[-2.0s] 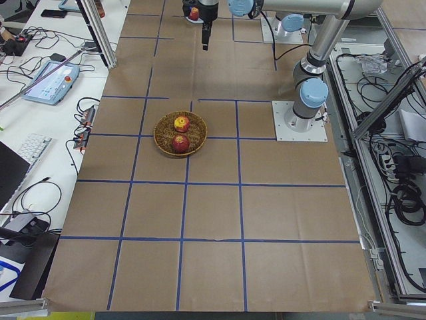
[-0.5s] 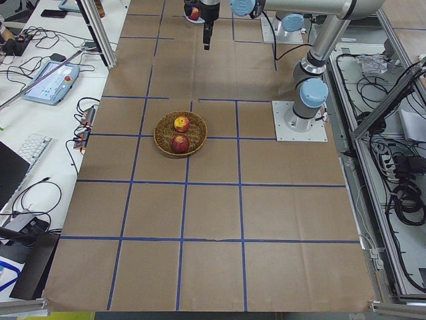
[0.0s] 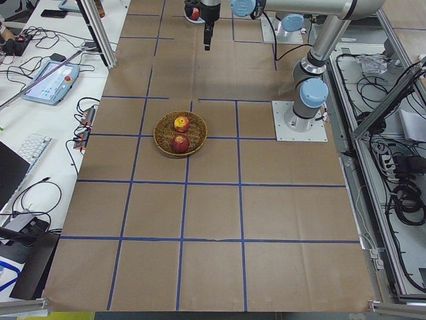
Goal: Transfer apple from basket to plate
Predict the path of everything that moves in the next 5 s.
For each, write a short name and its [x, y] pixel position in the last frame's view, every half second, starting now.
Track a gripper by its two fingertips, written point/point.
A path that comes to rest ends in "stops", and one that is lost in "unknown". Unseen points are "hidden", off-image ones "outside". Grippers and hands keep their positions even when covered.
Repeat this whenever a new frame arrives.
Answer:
yellow-red apple: [182, 124] [182, 124] [182, 124] [182, 124] [182, 124] [182, 124] [182, 119] [182, 110] [182, 100] [186, 81] [191, 61]
robot's left gripper: [207, 51]/[210, 38] [206, 53]/[210, 41] [196, 76]/[203, 63] [181, 110]/[189, 97] [177, 126]/[184, 112] [178, 130]/[185, 116] [178, 132]/[184, 119] [179, 129]/[183, 121] [180, 110]/[182, 103] [186, 78]/[187, 71] [192, 64]/[192, 58]

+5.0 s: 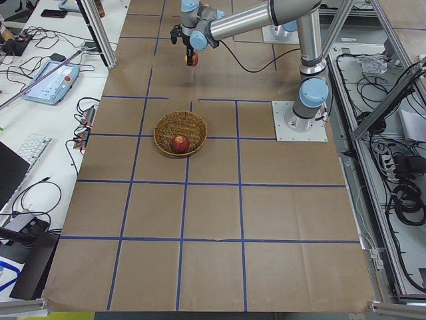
robot's left gripper: [192, 64]/[192, 58] [194, 66]/[194, 60] [194, 68]/[194, 62] [193, 67]/[194, 57] [192, 50]/[194, 39] [197, 44]/[201, 31] [200, 46]/[204, 33] [200, 49]/[204, 36] [200, 50]/[203, 37] [201, 50]/[205, 38] [205, 54]/[208, 41]
robot's right gripper: outside outside outside outside outside outside [208, 8]/outside [204, 29]/[206, 20] [197, 47]/[199, 37] [192, 58]/[195, 47] [192, 65]/[194, 55]

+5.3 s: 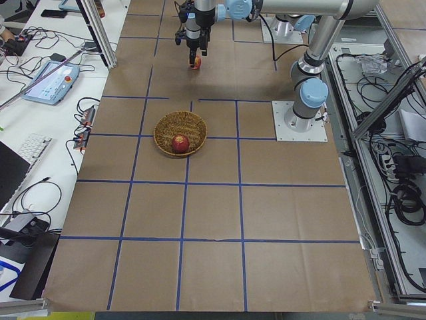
robot's right gripper: [193, 67]/[195, 57] [194, 65]/[195, 59] [191, 46]/[192, 40] [195, 11]/[195, 6] outside outside [198, 1]/outside [198, 4]/outside [198, 1]/outside outside outside

